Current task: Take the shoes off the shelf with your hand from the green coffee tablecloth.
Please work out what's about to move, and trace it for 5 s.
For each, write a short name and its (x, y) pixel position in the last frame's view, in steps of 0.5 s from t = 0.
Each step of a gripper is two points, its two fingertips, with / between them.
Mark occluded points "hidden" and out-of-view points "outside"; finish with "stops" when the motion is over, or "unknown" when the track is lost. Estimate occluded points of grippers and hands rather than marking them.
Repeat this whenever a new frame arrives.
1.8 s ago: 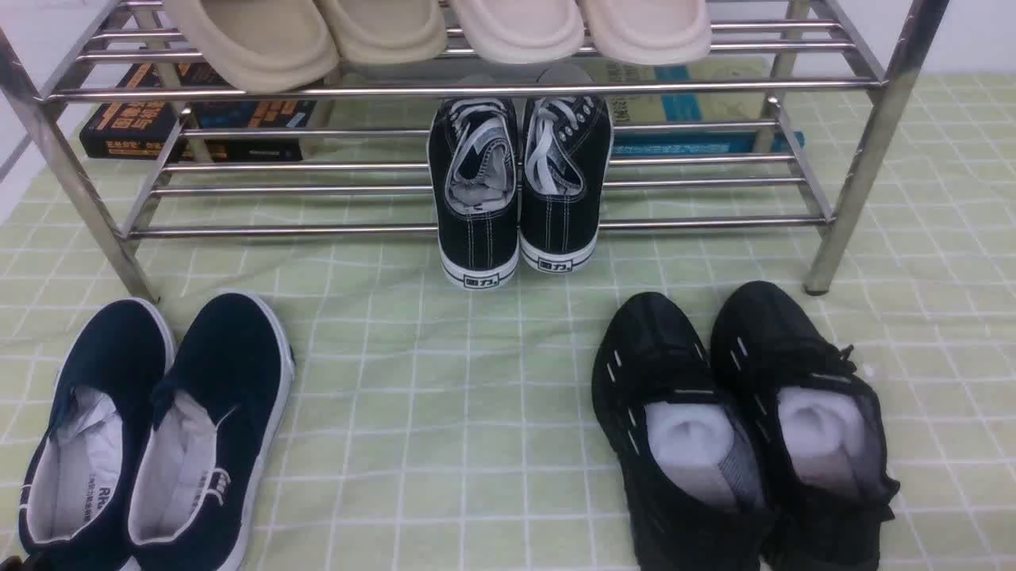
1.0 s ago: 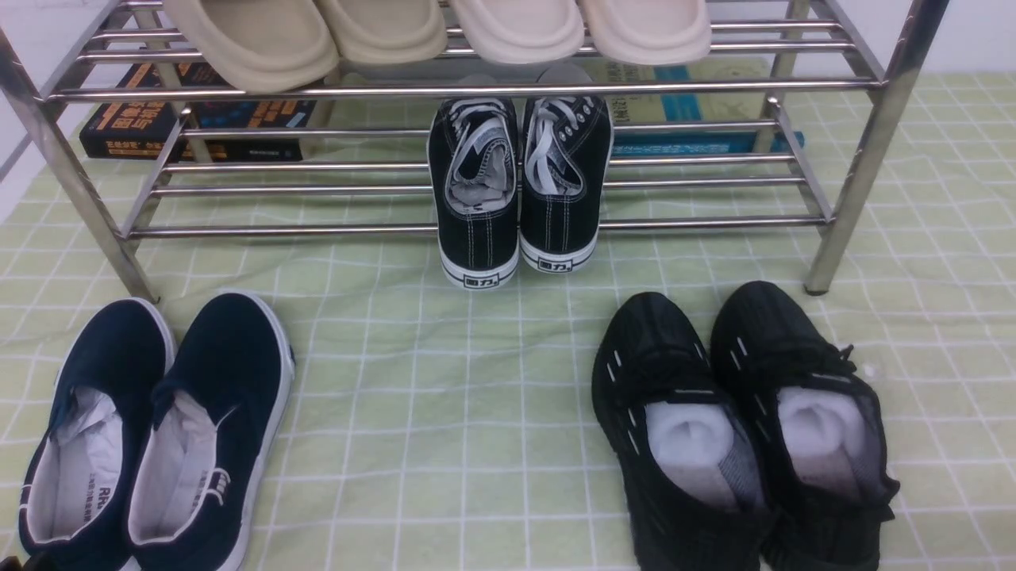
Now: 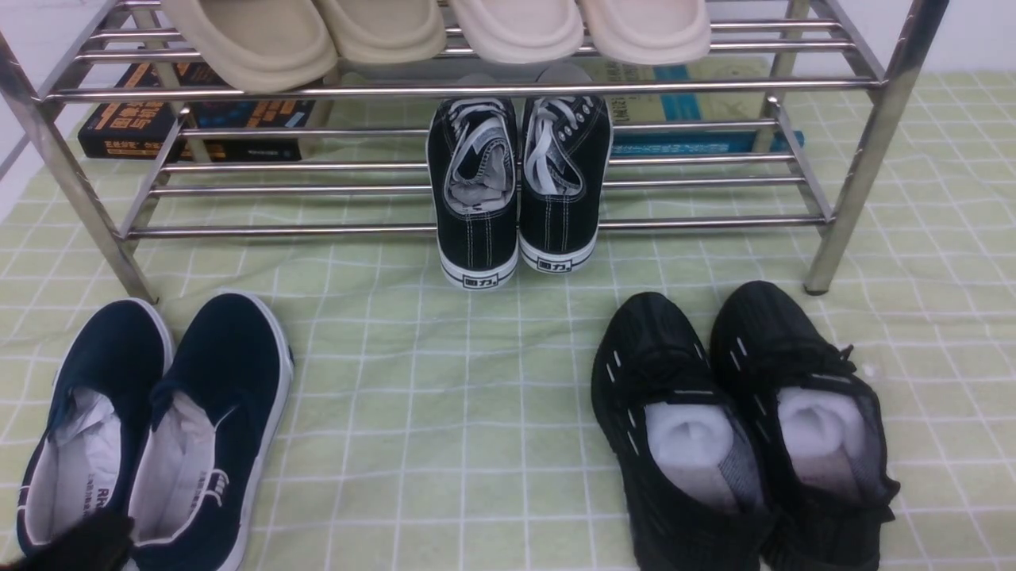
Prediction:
black canvas sneaker with white laces: (475, 182) (475, 182) (475, 182) (475, 182) (475, 182) (475, 186) (454, 217) (361, 332) (321, 406) (352, 389) (358, 411)
robot's left gripper: (111, 544)/(110, 527) (12, 521)/(12, 521) (295, 408)/(299, 408) (417, 219)/(469, 210) (420, 178)/(471, 171) (425, 207)/(464, 202) (417, 223)/(418, 222) (337, 241)/(339, 241) (273, 395)/(274, 394) (304, 382)/(307, 381) (305, 436)/(321, 431)

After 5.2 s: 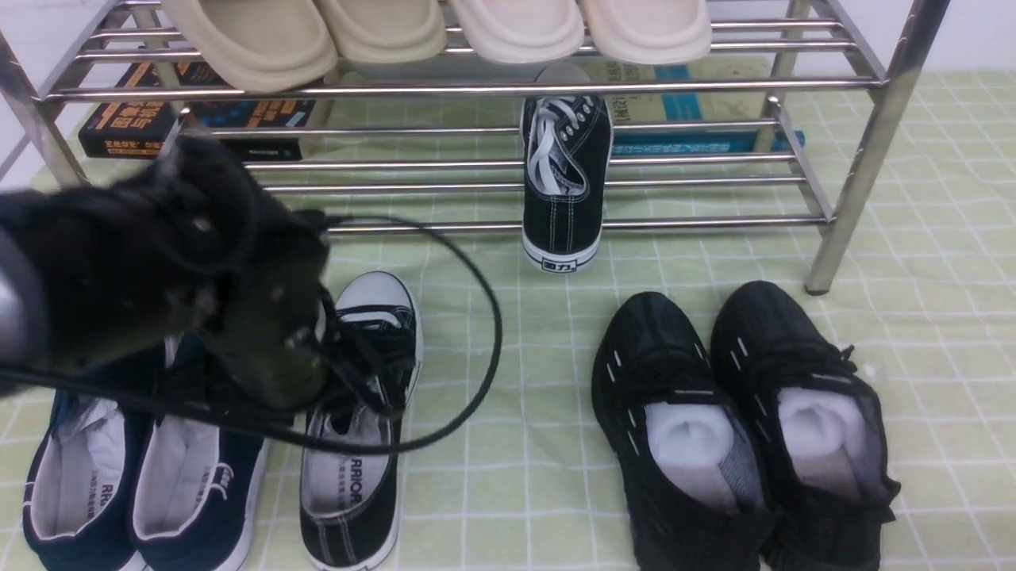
black canvas sneaker with white laces: (565, 170) (565, 170) (565, 170) (565, 170) (565, 170) (565, 170) (565, 170) (571, 182) (535, 219) (525, 323) (498, 385)
robot's left gripper: (294, 411)/(336, 403) (174, 284)/(175, 284) (86, 357)/(88, 357) (40, 357)/(42, 357) (84, 455)/(86, 455) (91, 435)/(96, 433) (90, 436)/(97, 434) (89, 441)/(98, 438) (85, 444)/(96, 440) stops
robot's right gripper: outside outside outside outside (884, 406)/(885, 406) (610, 262)/(627, 255) (497, 214)/(554, 189) (519, 215)/(530, 209) (481, 265)/(485, 263) (471, 429)/(475, 426) (440, 439)/(448, 433)

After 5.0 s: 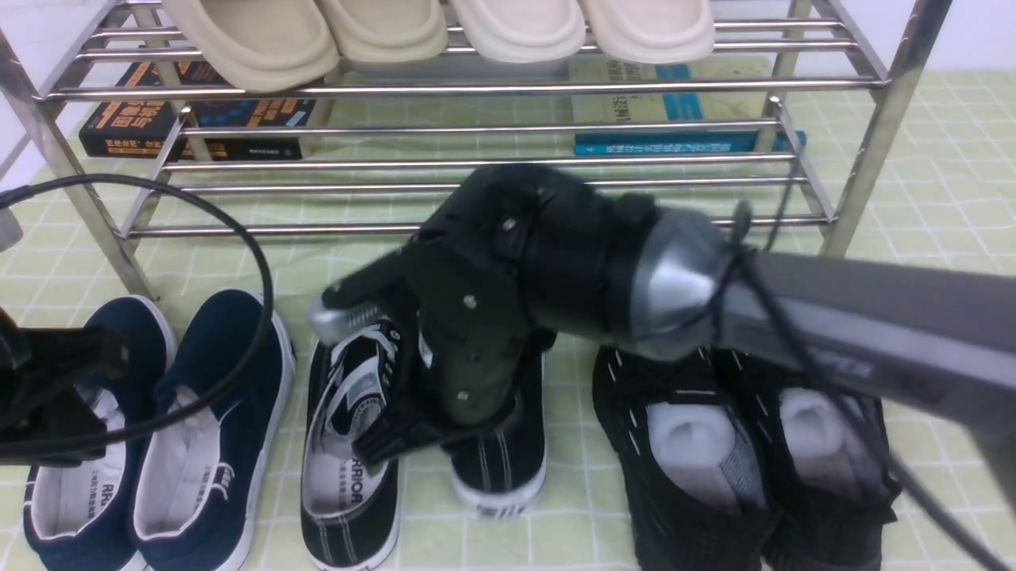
robot's left gripper: (81, 445)/(95, 441) (77, 447)/(93, 443) (76, 453)/(94, 447) (74, 459)/(94, 453) (56, 476)/(78, 469) (44, 465)/(69, 459) (44, 454)/(70, 448) (32, 443)/(51, 438) outside outside outside
robot's right gripper: (440, 439)/(448, 433) (358, 389)/(422, 346) (755, 255)/(755, 255) (869, 482)/(870, 481) (861, 525)/(862, 523) (862, 533)/(863, 529) outside outside stops

